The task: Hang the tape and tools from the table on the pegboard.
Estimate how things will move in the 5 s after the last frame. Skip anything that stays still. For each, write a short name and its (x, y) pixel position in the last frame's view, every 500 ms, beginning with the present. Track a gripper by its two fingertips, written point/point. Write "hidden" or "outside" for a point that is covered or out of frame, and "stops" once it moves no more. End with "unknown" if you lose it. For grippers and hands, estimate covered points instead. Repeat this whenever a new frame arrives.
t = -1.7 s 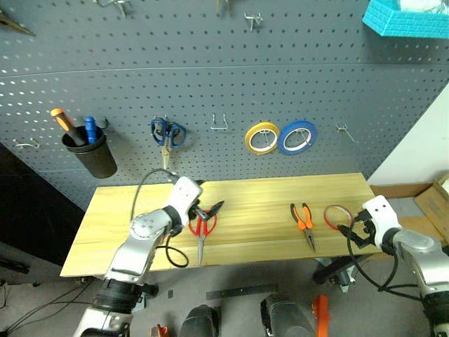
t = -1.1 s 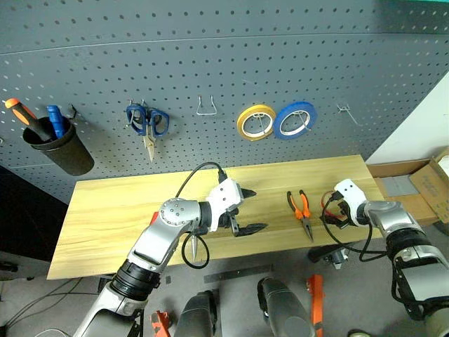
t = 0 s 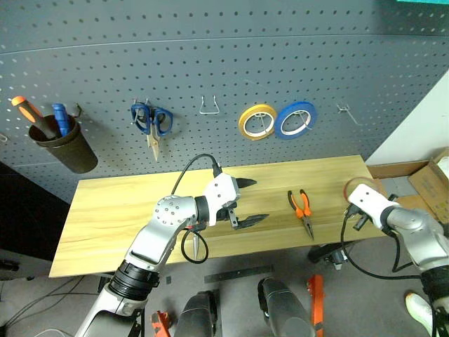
red tape roll: (361, 192) (377, 121) (354, 119) (336, 117) (336, 117) (335, 118) (334, 119) (334, 121) (340, 126) (347, 128) (347, 128)
orange-handled pliers: (302, 212) (300, 211) (301, 211) (299, 210) (299, 210) (299, 210) (300, 207) (255, 131) (206, 49) (202, 65) (209, 86)
red-handled screwdriver: (149, 234) (147, 234) (148, 234) hidden hidden hidden hidden (150, 234) (153, 233) (157, 231) (159, 230)
left gripper: (257, 182)/(269, 215) (265, 162)/(280, 195) (257, 152)/(275, 182) (236, 149)/(256, 175) (230, 155)/(247, 182) (224, 160)/(240, 187) (217, 162)/(235, 187) (166, 153)/(194, 168) (154, 140)/(184, 151) (175, 132)/(204, 145) (184, 132)/(213, 146)
right gripper: (353, 209)/(360, 204) (369, 140)/(377, 136) (332, 153)/(352, 146) (298, 178)/(328, 173) (292, 196)/(318, 193) (288, 208)/(310, 206) (295, 206)/(304, 205) (253, 135)/(264, 132) (204, 60)/(215, 56) (201, 72)/(210, 68) (208, 93)/(217, 90)

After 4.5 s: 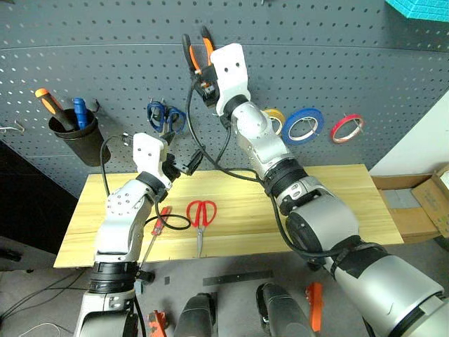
orange-handled pliers: (202, 65) (209, 86) (227, 101) (226, 102) (225, 102) stops
red-handled scissors: (201, 223) (201, 223) (204, 221) (202, 222) (201, 223) (200, 222) (195, 216) (196, 216) (195, 216) (194, 214) (186, 201)
left gripper: (175, 132)/(204, 145) (184, 132)/(213, 146) (185, 145)/(214, 157) (176, 201)/(209, 212) (178, 222)/(203, 230) (184, 230)/(197, 233) (175, 225)/(188, 229) (166, 212)/(189, 216) (175, 217)/(200, 221) (181, 216)/(205, 219) (176, 204)/(190, 206)
right gripper: (201, 72)/(210, 68) (208, 93)/(217, 90) (220, 126)/(236, 116) (218, 184)/(238, 162) (218, 201)/(238, 176) (228, 204)/(247, 178) (233, 207)/(251, 180) (239, 204)/(257, 178) (242, 209)/(259, 182) (244, 211)/(260, 182) (245, 203)/(261, 172)

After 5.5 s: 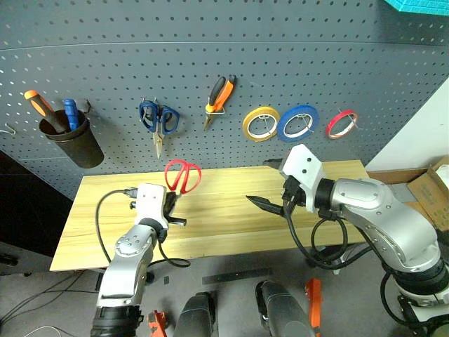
red-handled scissors: (178, 188) (152, 145) (160, 133) (158, 131) (157, 131) (155, 131) (156, 131) (160, 131) (161, 131) stops
red-handled screwdriver: hidden (154, 230) (156, 230) (156, 229) (155, 229) (151, 219) (146, 201) (72, 41) (34, 51) (64, 81) hidden
left gripper: (170, 192)/(175, 193) (143, 152)/(149, 154) (152, 141)/(157, 143) (145, 208)/(176, 213) (148, 214)/(176, 219) (146, 206)/(165, 208) (141, 186)/(152, 186) (53, 14)/(74, 14) (18, 24)/(34, 22) (48, 33)/(82, 34) (48, 6)/(111, 11)
right gripper: (246, 196)/(262, 163) (249, 180)/(267, 143) (246, 169)/(262, 133) (232, 189)/(252, 161) (221, 197)/(241, 171) (210, 199)/(228, 166) (202, 199)/(213, 153) (203, 165)/(215, 121) (189, 146)/(205, 103) (194, 144)/(210, 100) (208, 143)/(223, 98)

